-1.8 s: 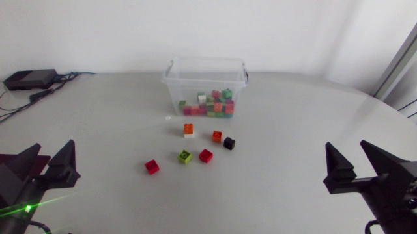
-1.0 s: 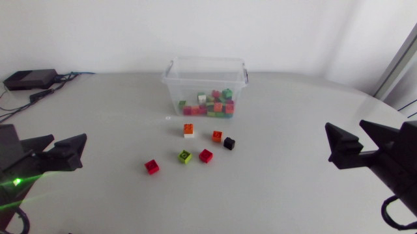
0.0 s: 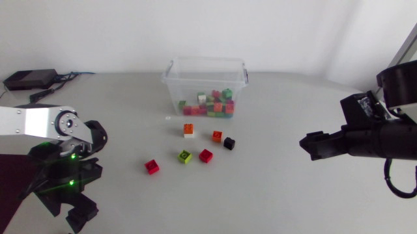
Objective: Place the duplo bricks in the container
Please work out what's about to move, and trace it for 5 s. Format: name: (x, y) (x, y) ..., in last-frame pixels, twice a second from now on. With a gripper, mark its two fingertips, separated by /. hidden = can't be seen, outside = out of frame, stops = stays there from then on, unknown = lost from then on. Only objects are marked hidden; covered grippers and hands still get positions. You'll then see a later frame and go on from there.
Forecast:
dark navy duplo brick: hidden hidden hidden (134, 147) (141, 117) (150, 75) (164, 54) (185, 53) (193, 63) (192, 80) (192, 97)
white duplo brick: hidden hidden hidden hidden hidden hidden hidden (252, 179) (249, 155) (244, 114) (238, 73)
robot's left gripper: (55, 217)/outside outside outside (98, 189)/(107, 194) (126, 127)/(135, 129) (137, 89)/(146, 90) (153, 58)/(163, 59) (175, 59)/(184, 60) (186, 58)/(194, 59) (176, 50)/(197, 54) (153, 80)/(175, 93)
robot's right gripper: (297, 147)/(327, 142) (296, 146)/(327, 141) (291, 149)/(320, 141) (264, 203)/(288, 185) outside outside outside (253, 199)/(262, 192) (249, 160)/(258, 155) (245, 127)/(254, 124) (234, 78)/(242, 76)

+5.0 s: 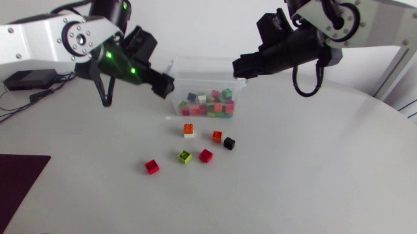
white duplo brick: (238, 73) hidden hidden hidden (201, 103) (201, 103) (201, 103) (201, 103) (201, 103) (201, 103) (209, 106)
red duplo brick: (152, 167) (152, 167) (152, 167) (152, 167) (153, 166) (154, 162) (159, 132) (166, 88) (175, 62) (185, 57) (185, 90)
black duplo brick: (229, 143) (229, 143) (229, 143) (229, 143) (229, 143) (229, 143) (229, 143) (229, 143) (229, 141) (231, 127) (231, 91)
robot's left gripper: (153, 80)/(175, 93) (147, 130)/(161, 149) (146, 141)/(158, 161) (144, 154)/(154, 175) (144, 163)/(152, 182) (149, 167)/(152, 175) (156, 133)/(160, 139) (162, 87)/(169, 92) (172, 68)/(180, 71) (182, 64)/(189, 66) (181, 61)/(199, 66)
robot's right gripper: (234, 78)/(242, 76) (222, 69)/(230, 68) (214, 69)/(222, 68) (204, 68)/(221, 64) (212, 79)/(238, 70) (221, 122)/(243, 109) (228, 146)/(243, 132) (225, 153)/(237, 142) (227, 145)/(231, 141) (229, 131)/(234, 128) (228, 99)/(233, 96)

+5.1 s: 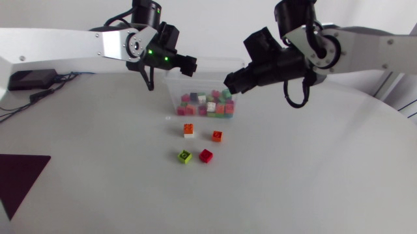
black duplo brick: (231, 83) (222, 64) (217, 67) (216, 70) (207, 99) (207, 99) (207, 99) (207, 99) hidden hidden hidden
lime green duplo brick: (185, 157) (185, 157) (185, 157) (185, 157) (185, 157) hidden hidden (171, 114) (170, 75) (176, 66) hidden
red duplo brick: (206, 156) (206, 156) (206, 156) (206, 156) (206, 156) (206, 156) (206, 156) (204, 156) (207, 156) (208, 154) (220, 133)
robot's left gripper: (177, 64)/(197, 70) (159, 96)/(178, 111) (166, 124)/(182, 142) (168, 135)/(183, 153) (170, 149)/(184, 168) (179, 151)/(191, 166) (177, 156)/(182, 162) (166, 118)/(173, 123) (165, 80)/(173, 84) (171, 69)/(178, 73) (178, 65)/(186, 67)
robot's right gripper: (227, 87)/(233, 84) (219, 66)/(225, 64) (216, 65)/(222, 63) (219, 62)/(228, 60) (222, 65)/(245, 58) (229, 117)/(253, 104) (216, 153)/(234, 136) (203, 166)/(218, 149) (201, 163)/(213, 149) (205, 159)/(210, 154) (216, 133)/(222, 128)

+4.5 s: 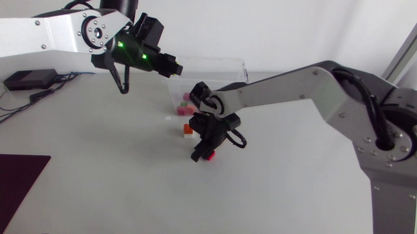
lime green duplo brick: (176, 66) hidden hidden (202, 102) stops
red duplo brick: (208, 154) (220, 133) (231, 112) (235, 81) (228, 60) (221, 54) (217, 79) (222, 96) stops
robot's left gripper: (171, 69)/(178, 73) (178, 65)/(186, 67) (182, 54)/(190, 55) (179, 61)/(200, 66) (162, 69)/(184, 80) (160, 92)/(179, 107) (160, 98)/(177, 114) (167, 116)/(179, 134) (177, 121)/(183, 139) (184, 124)/(187, 141) (188, 128)/(190, 143)
robot's right gripper: (205, 159)/(210, 154) (216, 133)/(222, 128) (228, 109)/(235, 105) (229, 91)/(236, 87) (221, 60)/(228, 58) (215, 53)/(222, 51) (213, 52)/(220, 50) (213, 59)/(235, 53) (229, 100)/(251, 89) (234, 129)/(255, 115) (226, 145)/(244, 130)

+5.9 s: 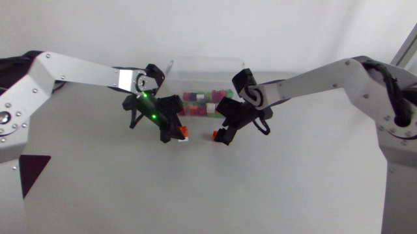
orange and white duplo stack: (183, 133) (183, 98) (185, 70) (188, 58) (192, 99) (200, 100) stops
orange duplo brick: (217, 136) (216, 136) (220, 124) (226, 110) (231, 97) (227, 58) (215, 50) (218, 98) stops
robot's left gripper: (184, 135)/(184, 141) (181, 102)/(183, 109) (180, 62)/(186, 67) (188, 50)/(194, 54) (184, 62)/(200, 70) (161, 41)/(184, 51) (141, 47)/(165, 60) (126, 53)/(152, 68) (89, 62)/(120, 76) (62, 74)/(98, 89) (50, 92)/(88, 106)
robot's right gripper: (215, 143)/(224, 128) (217, 142)/(220, 136) (222, 136)/(225, 130) (228, 117)/(232, 111) (233, 105)/(237, 100) (227, 60)/(233, 57) (215, 57)/(221, 55) (208, 66)/(225, 60) (243, 39)/(269, 30) (292, 53)/(326, 42) (325, 74)/(367, 64)

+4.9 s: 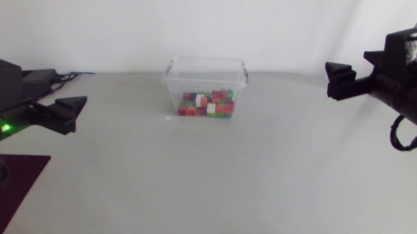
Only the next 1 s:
robot's left gripper: (53, 88)/(90, 103) (45, 111)/(85, 123) (45, 130)/(85, 137)
robot's right gripper: (320, 69)/(361, 59) (339, 93)/(384, 83) (335, 124)/(377, 119)

